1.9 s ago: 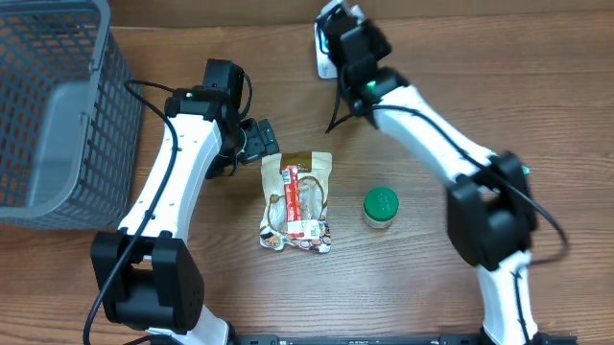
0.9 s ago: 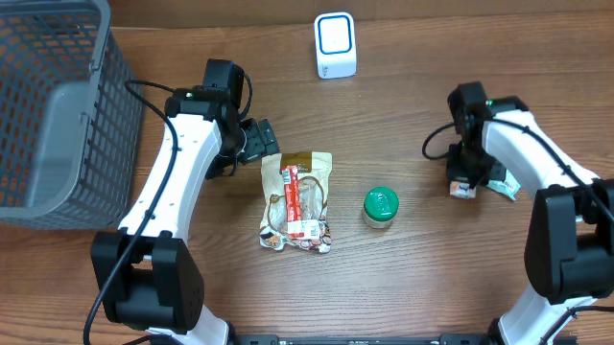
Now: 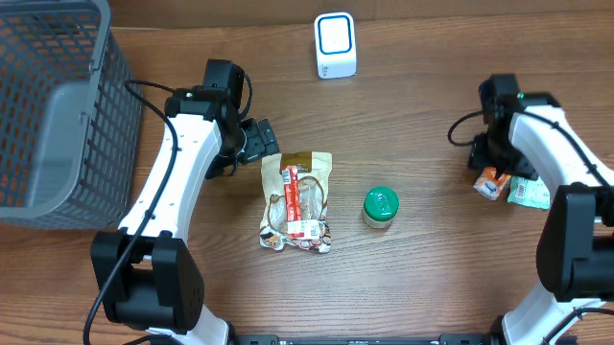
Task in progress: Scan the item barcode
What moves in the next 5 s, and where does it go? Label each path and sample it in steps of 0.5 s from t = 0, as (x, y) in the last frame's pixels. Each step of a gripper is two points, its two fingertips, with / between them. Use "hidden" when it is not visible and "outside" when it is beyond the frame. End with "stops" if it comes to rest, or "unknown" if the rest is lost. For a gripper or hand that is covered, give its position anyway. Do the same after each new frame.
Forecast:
jar with green lid: (380, 208) (380, 208) (380, 208) (380, 208) (380, 208) (381, 208) (383, 209) (389, 208) (394, 208) (395, 209) (398, 212)
robot's right gripper: (484, 167)/(523, 173) (440, 168)/(473, 176) (385, 176)/(420, 180) (367, 191)/(409, 187) (366, 197)/(408, 190) (367, 206)/(408, 199) (370, 212)/(408, 205) (378, 211)/(416, 205) (380, 209)/(418, 204) (384, 212)/(414, 208) (378, 207)/(414, 208)

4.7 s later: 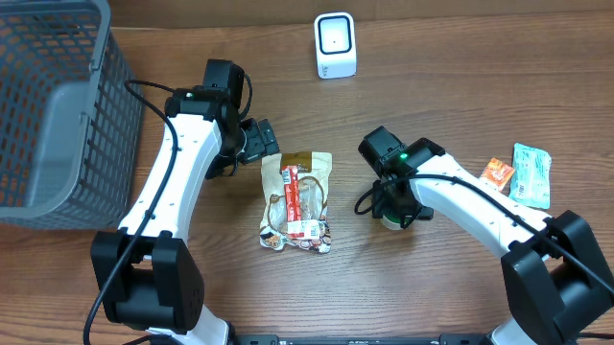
jar with green lid: (396, 210) (398, 213) (400, 216) (401, 220) (403, 223) (396, 223) (391, 222) (393, 224) (395, 225) (401, 214) (411, 195)
robot's right gripper: (385, 211)/(414, 212) (381, 210)/(413, 207) (380, 208)/(426, 212) (391, 218)/(420, 218) (386, 222)/(429, 224) (379, 208)/(413, 217) (385, 190)/(429, 197) (377, 215)/(413, 195) (374, 239)/(405, 207) (384, 234)/(406, 211) (404, 187)/(433, 188)

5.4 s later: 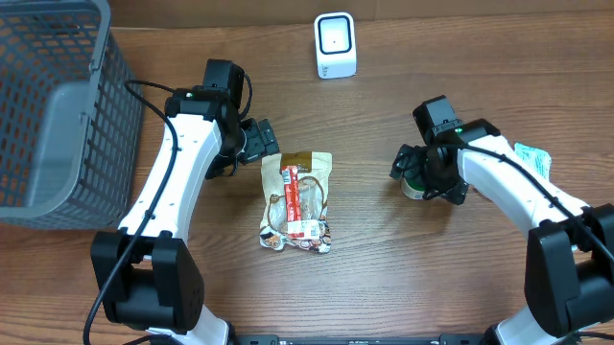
robot's right gripper: (399, 175)/(442, 191) (407, 169)/(446, 173) (402, 176)/(440, 178) (400, 177)/(435, 178) (401, 176)/(435, 176) (400, 177)/(436, 177) (401, 181)/(433, 180) (402, 187)/(435, 186) (399, 175)/(435, 172) (400, 182)/(435, 179) (400, 185)/(434, 182)

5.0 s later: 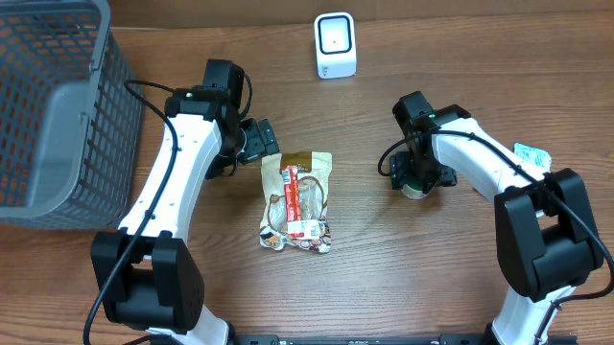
jar with green lid: (417, 178) (417, 179) (416, 176) (389, 190) (384, 196) (380, 196) (378, 196) (379, 200) stops
robot's right gripper: (400, 185)/(434, 182) (404, 187)/(432, 184) (401, 177)/(430, 181) (371, 186)/(394, 204) (366, 188)/(386, 214) (362, 189)/(381, 216) (361, 189)/(379, 216) (363, 196)/(382, 224) stops

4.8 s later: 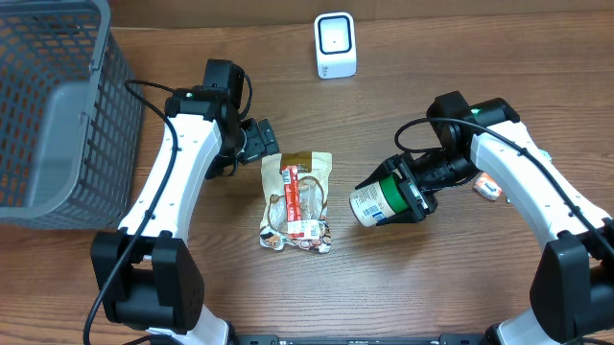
jar with green lid: (379, 201) (379, 201) (376, 199) (378, 192) (426, 180) (433, 147) hidden hidden hidden (345, 17) hidden
robot's right gripper: (362, 195)/(380, 224) (362, 195)/(380, 224) (359, 193)/(376, 223) (362, 185)/(380, 211) (417, 171)/(441, 189) (419, 139)/(448, 149) (414, 127)/(444, 133) (410, 53)/(444, 56) (359, 41)/(387, 40) (333, 14)/(361, 11) (327, 2)/outside

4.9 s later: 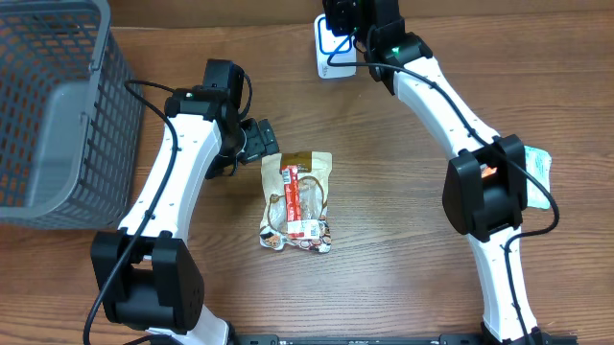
jar with green lid: hidden hidden hidden (339, 11) (339, 15) hidden (454, 113) (459, 138) (463, 164) (465, 174) (468, 175)
robot's right gripper: (329, 2)/outside (325, 10)/(350, 11) (324, 8)/(348, 11) (325, 10)/(348, 14) (324, 23)/(347, 27) (416, 34)/(446, 45) (431, 140)/(460, 146) (441, 174)/(470, 177) (443, 176)/(481, 179) (441, 149)/(486, 153) (411, 158)/(429, 158)

